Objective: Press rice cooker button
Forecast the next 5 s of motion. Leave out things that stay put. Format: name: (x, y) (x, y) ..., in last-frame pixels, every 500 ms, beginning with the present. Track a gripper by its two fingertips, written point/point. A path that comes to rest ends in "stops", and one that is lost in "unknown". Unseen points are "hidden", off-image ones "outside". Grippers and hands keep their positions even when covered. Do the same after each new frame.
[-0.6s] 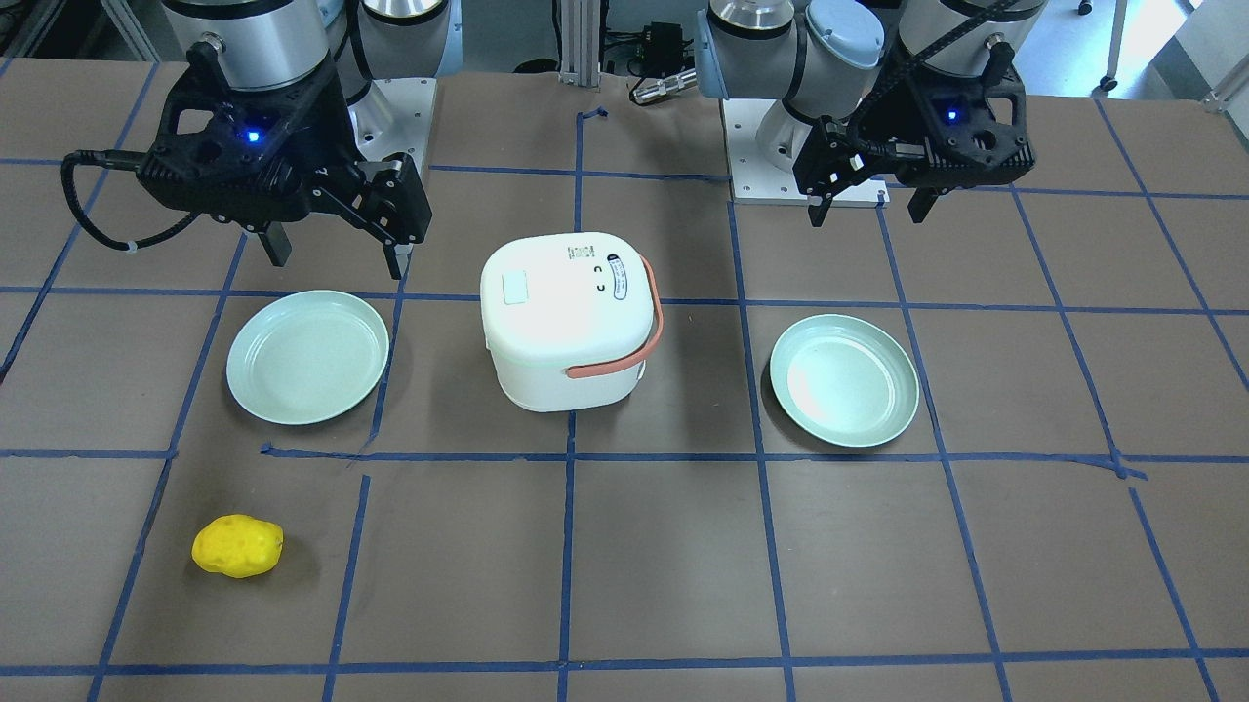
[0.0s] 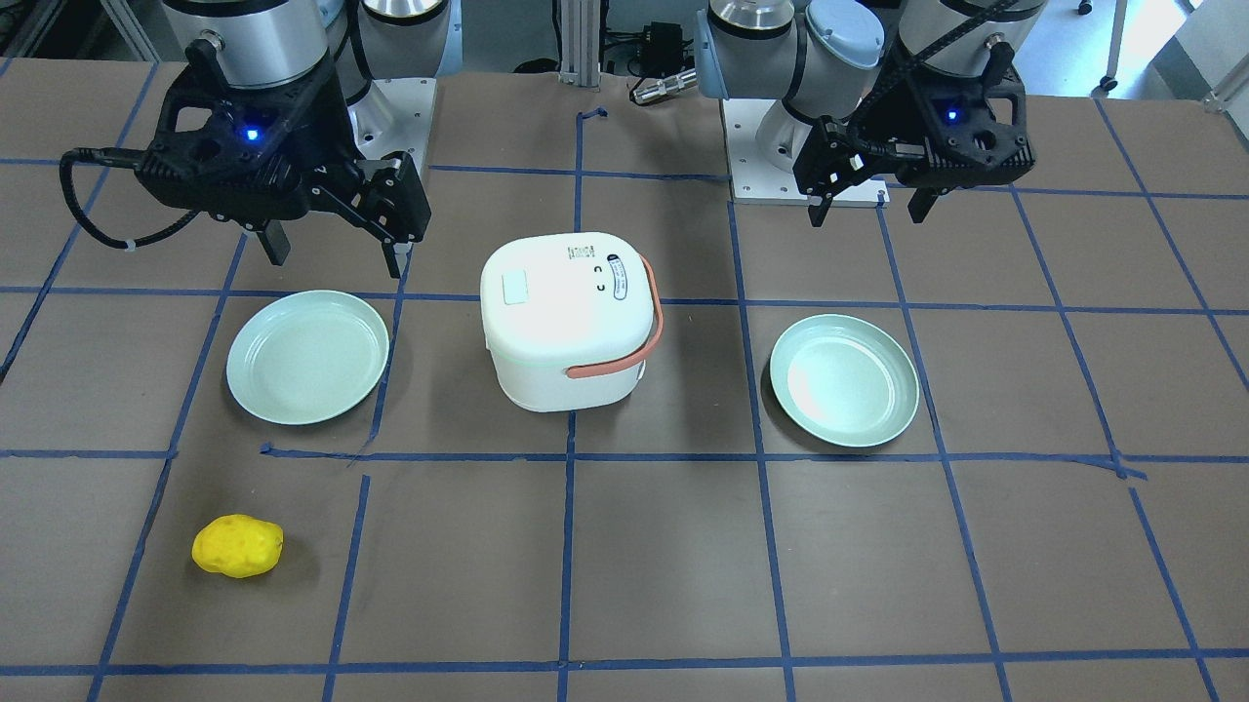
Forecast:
left gripper: (279, 263)/(396, 275) (333, 262)/(404, 270) (386, 261)/(412, 264) (447, 273)/(459, 274) (504, 287)/(512, 287) (509, 291)/(517, 291) (472, 291)/(497, 292) (384, 286)/(449, 291) (297, 282)/(401, 291) (256, 281)/(374, 291) (239, 281)/(358, 291)

